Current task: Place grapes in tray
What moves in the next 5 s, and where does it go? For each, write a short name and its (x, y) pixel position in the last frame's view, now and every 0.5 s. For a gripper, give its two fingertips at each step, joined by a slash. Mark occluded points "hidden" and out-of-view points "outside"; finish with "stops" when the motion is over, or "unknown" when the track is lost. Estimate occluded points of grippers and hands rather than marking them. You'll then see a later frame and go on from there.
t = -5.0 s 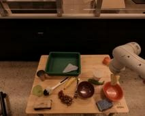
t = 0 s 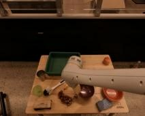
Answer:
robot's right gripper: (76, 92)/(64, 78) (74, 91)/(62, 78) (72, 92)/(60, 79) (70, 92)/(59, 80) (69, 92)/(57, 80) (69, 94)/(59, 80) (68, 98)/(60, 82) (67, 103)/(60, 86) (67, 105)/(63, 88) (66, 106)/(62, 89) (66, 107)/(62, 90)

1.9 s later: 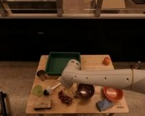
bunch of dark red grapes: (65, 98) (65, 98) (65, 98) (65, 98) (65, 98) (65, 98) (65, 98) (65, 96) (65, 94) (65, 91) (66, 89)
robot's right gripper: (69, 92)/(57, 80) (69, 94)/(58, 80) (69, 97)/(60, 82) (67, 102)/(60, 86) (67, 105)/(63, 88) (66, 106)/(62, 89) (66, 107)/(62, 90) (66, 107)/(63, 92) (66, 101)/(64, 96) (66, 98)/(66, 97) (67, 97)/(67, 96)

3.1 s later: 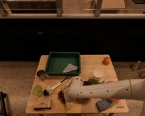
bunch of dark red grapes: (65, 98) (65, 96) (65, 93) (65, 91) (66, 88) (66, 86) (66, 83) (66, 81) (66, 79) (66, 76) (66, 74)
robot's right gripper: (66, 107)/(62, 90) (66, 106)/(63, 93) (65, 100)/(65, 97) (66, 98)/(66, 97) (67, 97)/(67, 96) (68, 95)/(68, 93) (69, 92)/(69, 91) (70, 88)/(70, 87) (70, 82)/(70, 81) (69, 77)/(69, 75) (69, 72)/(69, 71)

